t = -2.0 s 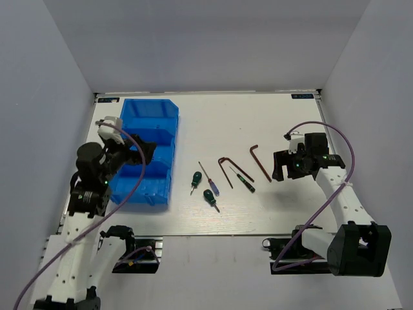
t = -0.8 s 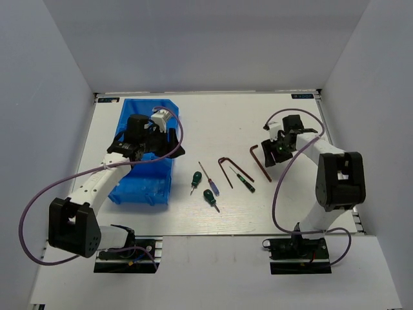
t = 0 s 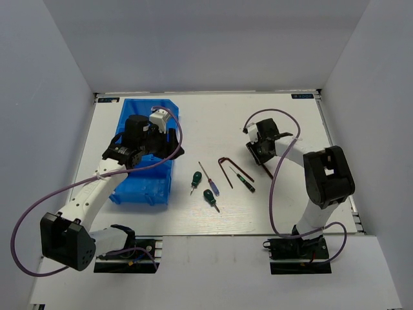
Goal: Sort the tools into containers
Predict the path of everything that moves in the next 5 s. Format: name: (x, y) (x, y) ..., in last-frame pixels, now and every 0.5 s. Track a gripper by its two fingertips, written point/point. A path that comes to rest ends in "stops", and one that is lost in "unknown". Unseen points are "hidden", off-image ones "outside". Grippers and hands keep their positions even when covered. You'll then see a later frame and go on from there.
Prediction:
large brown hex key: (260, 163) (259, 163) (244, 145) (205, 118) (175, 106) (160, 104) hidden hidden hidden hidden hidden
robot's left gripper: (174, 148)/(184, 151) (174, 148)/(183, 151) (174, 142)/(184, 145) (171, 131)/(182, 135) (169, 127)/(179, 131) (166, 130)/(177, 134) (166, 133)/(177, 137) (174, 139)/(174, 139) (181, 160)/(190, 161) (187, 162)/(196, 164) (186, 162)/(196, 164)
robot's right gripper: (257, 163)/(262, 160) (257, 163)/(257, 163) (241, 145)/(241, 145) (203, 116)/(203, 116) (173, 106)/(173, 106) (157, 105)/(157, 105) (157, 116)/(159, 112) (177, 102)/(177, 102) (233, 146)/(237, 141) (238, 167)/(243, 162) (237, 166)/(240, 163)

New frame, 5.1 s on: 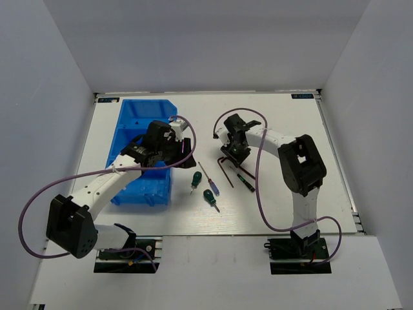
medium brown hex key: (238, 167) (238, 167) (219, 137) (184, 109) hidden hidden (146, 124) stops
small brown hex key: (225, 172) (225, 172) (225, 171) (225, 171) (225, 171) (225, 171) (225, 171) (225, 171) (225, 171) (224, 171) (219, 163)
robot's left gripper: (186, 162)/(196, 164) (186, 162)/(196, 164) (184, 155)/(194, 157) (169, 134)/(181, 137) (167, 133)/(180, 136) (168, 139)/(176, 141) (175, 152)/(179, 153) (177, 167)/(184, 168) stops
robot's right gripper: (237, 166)/(240, 163) (237, 165)/(237, 165) (220, 138)/(220, 138) (183, 106)/(183, 106) (158, 104)/(158, 104) (157, 116)/(160, 111) (185, 108)/(185, 108) (217, 158)/(219, 155) (224, 172)/(226, 169) (221, 173)/(223, 171) (222, 170)/(222, 170)

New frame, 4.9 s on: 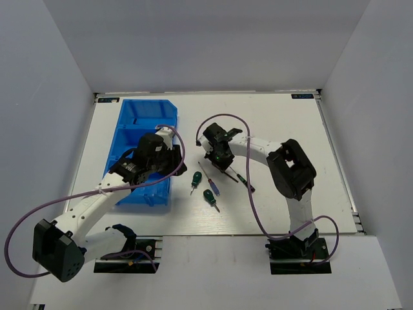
small brown hex key: (223, 170) (206, 143) (176, 108) (166, 110) (145, 122) stops
stubby green screwdriver: (196, 182) (196, 182) (196, 182) (196, 182) (196, 182) (195, 182) (195, 180) (192, 168) (172, 145) (145, 149) (153, 152)
robot's left gripper: (177, 167)/(186, 168) (177, 165)/(186, 166) (174, 152)/(182, 154) (173, 145)/(181, 146) (178, 147)/(178, 147) (188, 173)/(197, 176) (191, 177)/(201, 181) (192, 175)/(198, 178) (162, 133)/(170, 133) (138, 141)/(149, 139) (134, 142)/(146, 138)
robot's right gripper: (223, 171)/(223, 171) (206, 146)/(206, 146) (175, 109)/(175, 109) (161, 103)/(161, 103) (161, 115)/(165, 111) (213, 113)/(219, 108) (244, 173)/(250, 169) (244, 176)/(247, 173) (223, 192)/(228, 183) (210, 194)/(216, 183) (207, 200)/(213, 189)

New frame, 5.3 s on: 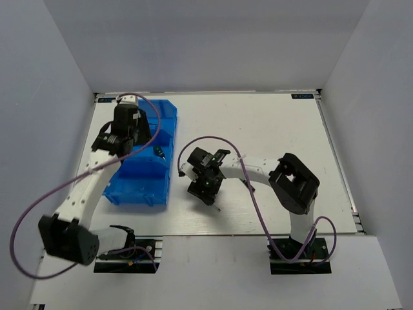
blue-handled screwdriver: hidden hidden hidden hidden hidden (206, 185) (206, 185) (206, 185) (204, 187) (200, 191) (199, 193)
robot's left gripper: (136, 136)/(148, 133) (133, 147)/(146, 144) (135, 148)/(147, 146) (134, 149)/(146, 147) stops
robot's right gripper: (207, 203)/(213, 191) (216, 205)/(222, 193) (218, 204)/(221, 196) (216, 208)/(218, 203) (211, 209)/(214, 204) (199, 194)/(203, 185) (206, 200)/(210, 190) (207, 201)/(211, 191) (205, 202)/(208, 194) (204, 205)/(206, 196) (204, 205)/(206, 198)

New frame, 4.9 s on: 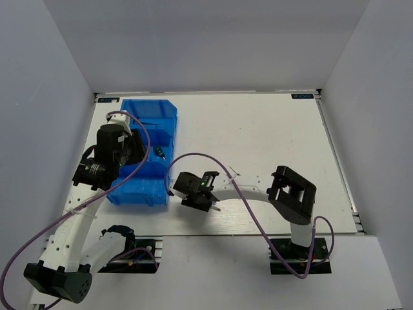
stubby green screwdriver with orange cap: (207, 204) (208, 205) (193, 180) (165, 142) (152, 134) hidden (141, 147) stops
blue-handled screwdriver: (199, 193) hidden (199, 191) (199, 191) (199, 191) (199, 191) (199, 191) (199, 191) (198, 185) (206, 172) hidden
robot's left gripper: (133, 151)/(146, 149) (133, 152)/(146, 150) (139, 152)/(143, 152) (147, 155)/(151, 155) (161, 162)/(161, 162) (181, 167)/(181, 167) (208, 184)/(215, 180) (211, 196)/(217, 191) (210, 198)/(211, 197) (210, 174)/(212, 173) (159, 189)/(160, 187)
robot's right gripper: (204, 205)/(206, 198) (205, 208)/(207, 200) (192, 188)/(194, 181) (161, 139)/(164, 134) (151, 136)/(156, 128) (222, 123)/(222, 123) (250, 177)/(260, 172) (249, 178)/(259, 173) (251, 180)/(261, 176) (248, 181)/(248, 181) (242, 184)/(250, 179)

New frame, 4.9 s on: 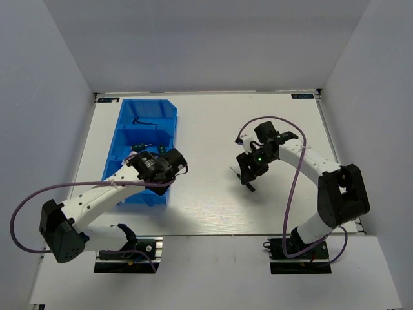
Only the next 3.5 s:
thin black-green screwdriver: (243, 180) (243, 180) (243, 179) (223, 176) (176, 167) (148, 165) (137, 181) (134, 182)
robot's left gripper: (163, 187)/(164, 185) (151, 185)/(151, 184) (152, 177)/(157, 166) (161, 145)/(171, 142) (163, 129)/(176, 132) (155, 124)/(170, 129) (152, 129)/(167, 133) (175, 140)/(176, 140)
robot's right gripper: (242, 183)/(249, 178) (243, 185)/(251, 179) (243, 187)/(250, 182) (238, 186)/(239, 185) (180, 172)/(180, 171) (152, 169)/(153, 167) (147, 174)/(150, 168) (194, 150)/(206, 137)

